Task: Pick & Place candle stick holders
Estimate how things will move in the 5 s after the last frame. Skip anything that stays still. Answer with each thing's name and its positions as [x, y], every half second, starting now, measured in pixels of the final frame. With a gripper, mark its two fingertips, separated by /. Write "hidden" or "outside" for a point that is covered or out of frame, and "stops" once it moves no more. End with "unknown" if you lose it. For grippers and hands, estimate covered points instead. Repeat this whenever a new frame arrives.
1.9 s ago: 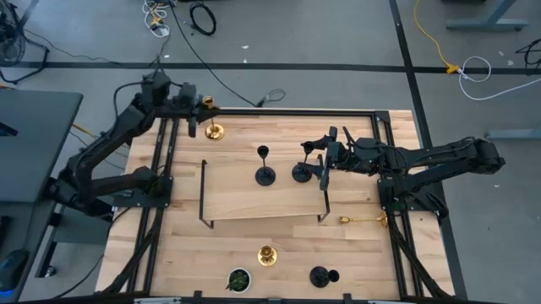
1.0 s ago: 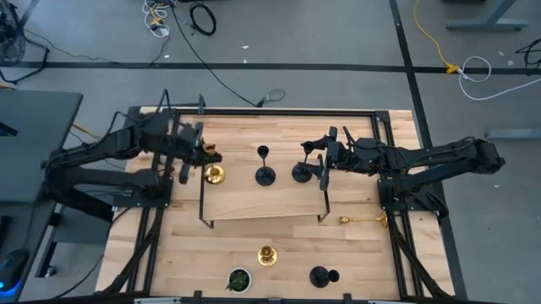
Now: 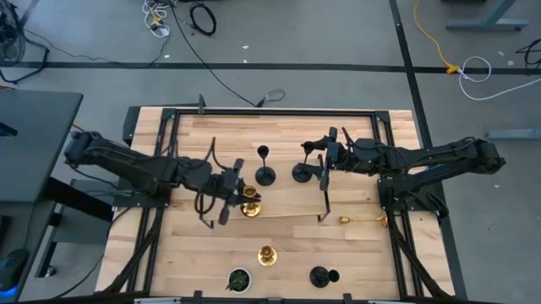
gold candlestick holder: [250, 202] [257, 200] [262, 199] [251, 200] [237, 200] [226, 201] [222, 202] stops
robot's left gripper: [260, 198]/[260, 199] [267, 196]/[266, 197] [272, 196]/[272, 197] [260, 196]/[260, 197] [244, 196]/[244, 197] [235, 193]/[235, 194] [231, 196]/[232, 198] [231, 193]/[232, 199] [228, 190]/[231, 203] [216, 180]/[218, 194] [215, 186]/[216, 200]
robot's right gripper: [297, 163]/[301, 146] [297, 164]/[301, 147] [303, 162]/[306, 145] [304, 162]/[308, 145] [304, 163]/[308, 145] [304, 163]/[308, 146] [304, 163]/[308, 146] [304, 163]/[308, 146] [304, 163]/[308, 146] [305, 163]/[309, 146] [319, 166]/[321, 148]

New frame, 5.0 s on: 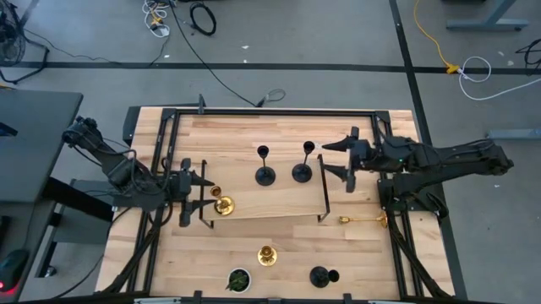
robot's right gripper: [319, 166]/[321, 148] [317, 205]/[313, 185] [299, 236]/[295, 216] [286, 245]/[282, 226] [278, 255]/[274, 236] [270, 260]/[267, 241] [267, 261]/[264, 243] [264, 261]/[261, 244] [263, 258]/[262, 248] [263, 256]/[263, 254] [263, 255]/[263, 254]

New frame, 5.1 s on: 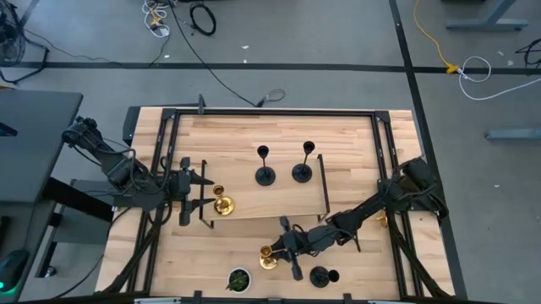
gold candlestick holder: [268, 258] [269, 248] [273, 230] [272, 205] [269, 196] stops
robot's right gripper: [263, 255]/[263, 254] [267, 244]/[266, 243] [275, 224]/[274, 223] [271, 195]/[271, 194] [267, 190]/[267, 189] [266, 188]/[266, 187] [264, 189]/[265, 188] [263, 196]/[263, 190] [265, 195]/[267, 182] [280, 200]/[281, 186] [309, 231]/[308, 216]

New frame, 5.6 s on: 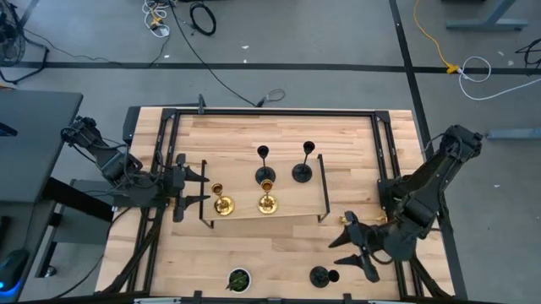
black candlestick holder: [324, 276] [324, 276] [324, 276] [324, 276] [324, 277] [324, 277] [322, 268] [321, 252] [316, 212] [297, 169] [267, 149]
robot's left gripper: [210, 182]/[210, 196] [210, 182]/[210, 196] [210, 182]/[210, 196] [210, 182]/[210, 196] [210, 182]/[210, 196] [210, 182]/[210, 196] [210, 182]/[210, 196] [209, 179]/[210, 193] [201, 161]/[202, 175] [199, 148]/[203, 162] [201, 145]/[205, 158]
robot's right gripper: [333, 263]/[329, 248] [341, 280]/[338, 265] [333, 288]/[332, 273] [328, 287]/[326, 272] [322, 286]/[321, 273] [321, 285]/[321, 278] [319, 280]/[319, 274] [324, 258]/[323, 252] [324, 217]/[323, 210] [302, 161]/[302, 154] [258, 135]/[259, 129]

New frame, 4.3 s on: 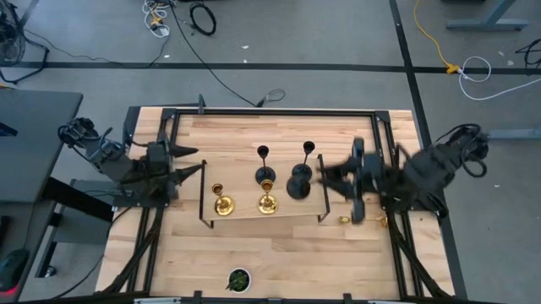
black candlestick holder: [313, 182] [274, 149] [256, 148] [239, 148] [230, 154] [231, 154] [232, 153] [229, 149] [218, 142] [214, 144] [205, 155]
robot's left gripper: [199, 151]/[202, 165] [200, 145]/[204, 158] [201, 143]/[205, 156] [205, 142]/[207, 156] [217, 147]/[218, 161] [232, 147]/[232, 162] [239, 145]/[239, 155] [237, 148]/[237, 148] [220, 140]/[220, 140] [220, 143]/[220, 143] [212, 157]/[212, 157]
robot's right gripper: [316, 180]/[317, 173] [272, 142]/[273, 136] [249, 130]/[251, 125] [236, 136]/[237, 130] [224, 141]/[225, 136] [224, 142]/[225, 137] [225, 143]/[225, 138] [226, 145]/[226, 138] [237, 142]/[238, 134] [247, 149]/[247, 141] [253, 157]/[252, 148]

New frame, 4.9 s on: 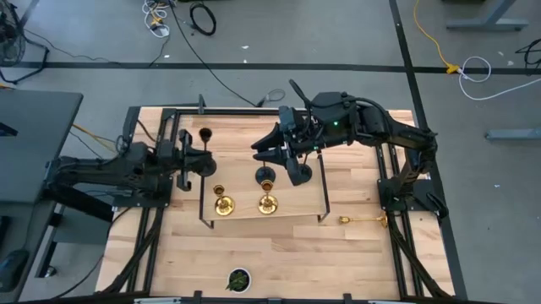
black candlestick holder: [205, 154] [203, 160] [211, 160] [218, 162] [220, 164] stops
robot's left gripper: [212, 154]/[212, 154] [208, 161]/[208, 161] [217, 161]/[217, 161] [225, 163]/[225, 163] [229, 164]/[229, 164] [230, 166]/[230, 167] [230, 164]/[230, 170] [227, 160]/[227, 172] [222, 158]/[222, 170] [215, 159]/[214, 171] [211, 166]/[210, 177]
robot's right gripper: [253, 157]/[252, 148] [251, 155]/[251, 146] [251, 155]/[250, 145] [251, 155]/[250, 146] [251, 155]/[251, 146] [252, 157]/[252, 147] [253, 157]/[252, 148] [253, 157]/[252, 148] [264, 144]/[266, 135] [300, 148]/[302, 141] [319, 180]/[320, 176]

